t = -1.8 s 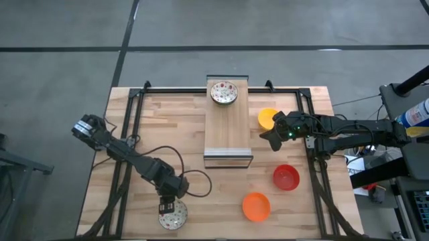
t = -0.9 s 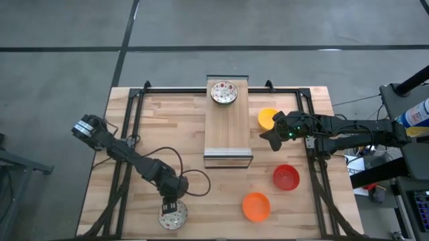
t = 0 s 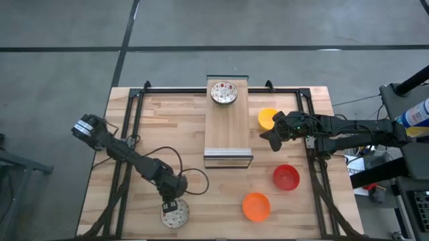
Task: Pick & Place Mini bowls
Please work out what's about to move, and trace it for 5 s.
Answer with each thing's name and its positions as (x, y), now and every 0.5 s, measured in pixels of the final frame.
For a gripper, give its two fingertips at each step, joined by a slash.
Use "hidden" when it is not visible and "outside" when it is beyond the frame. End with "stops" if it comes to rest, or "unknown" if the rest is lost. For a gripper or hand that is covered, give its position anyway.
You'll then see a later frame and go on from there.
white speckled bowl: (175, 214) (174, 207) (182, 186) (195, 143) (207, 105) (220, 81) (224, 78) (222, 84) (223, 87) stops
robot's left gripper: (175, 201)/(175, 202) (173, 196)/(173, 196) (175, 179)/(175, 179) (190, 130)/(190, 130) (196, 102)/(196, 102) (208, 78)/(208, 78) (212, 78)/(212, 78) (209, 82)/(209, 82) stops

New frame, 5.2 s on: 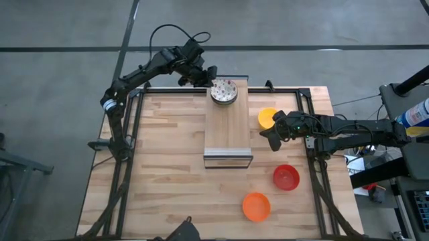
yellow bowl: (269, 119) (269, 119) (269, 119) (269, 119) (269, 119) (269, 119) (269, 119) (269, 119) (276, 118) (273, 111) hidden
robot's left gripper: (210, 85)/(212, 84) (213, 89)/(216, 88) (211, 93)/(213, 94) (197, 114)/(197, 114) (186, 128)/(186, 128) (181, 130)/(181, 130) (178, 140)/(178, 140) (173, 138)/(173, 138) stops
robot's right gripper: (259, 134)/(259, 134) (259, 134)/(259, 134) (264, 141)/(264, 141) (268, 138)/(268, 138) (270, 142)/(271, 141) (268, 133)/(271, 127) (266, 132)/(268, 127) (266, 132)/(268, 127) (269, 130)/(269, 129) (265, 121)/(265, 121) (250, 129)/(250, 129)

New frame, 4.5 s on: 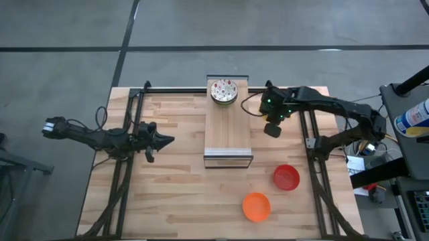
yellow bowl: (273, 111) hidden hidden hidden hidden hidden (226, 127) stops
robot's right gripper: (265, 121)/(265, 121) (250, 129)/(250, 129) (232, 133)/(232, 133) (226, 137)/(226, 137) (227, 140)/(227, 139) (234, 145)/(234, 138) (255, 159)/(256, 152) (272, 183)/(274, 177) (281, 192)/(282, 187) (282, 193)/(283, 188) (286, 189)/(286, 189)

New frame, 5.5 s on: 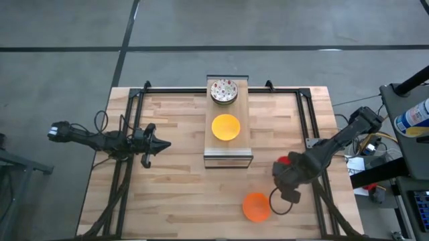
red bowl: (287, 169) (269, 144) (240, 125) (231, 122) (227, 122) (226, 125) (226, 127) stops
robot's right gripper: (287, 183)/(287, 183) (272, 159)/(272, 159) (246, 139)/(246, 139) (231, 134)/(231, 134) (231, 136)/(231, 136) (232, 139)/(231, 133) (230, 131)/(229, 124) (229, 135)/(228, 130) (224, 131)/(224, 128) (221, 134)/(221, 133) (224, 135)/(224, 134)

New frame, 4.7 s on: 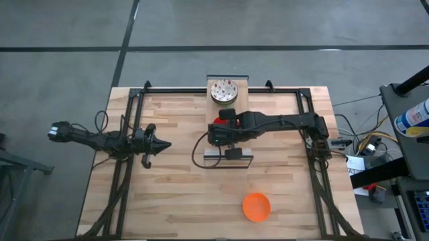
orange bowl: (256, 207) (256, 207) (256, 207) (256, 207) (256, 207) (256, 207) (256, 207) (256, 207) (256, 207) (252, 201) (244, 191)
robot's right gripper: (223, 135)/(223, 134) (225, 135)/(224, 134) (225, 134)/(225, 133) (227, 134)/(227, 133) (226, 129)/(226, 128) (237, 152)/(236, 149) (252, 184)/(249, 174) (253, 221)/(250, 211) (257, 229)/(255, 219) (257, 224)/(256, 219) (252, 222)/(252, 222)

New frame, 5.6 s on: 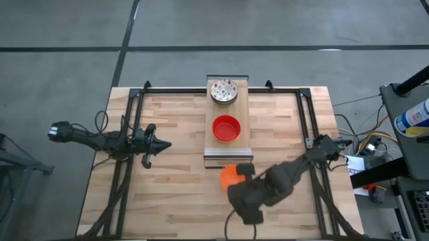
orange bowl: (235, 179) (229, 132) (227, 119) (225, 123) (225, 125) stops
robot's right gripper: (238, 196)/(238, 196) (228, 144)/(228, 144) (226, 134)/(226, 133) (225, 138)/(225, 138) (225, 141)/(226, 135) (225, 134)/(226, 128) (226, 138)/(227, 134) (226, 136)/(227, 134) (219, 152)/(219, 152) (245, 153)/(245, 153) (265, 147)/(265, 147)

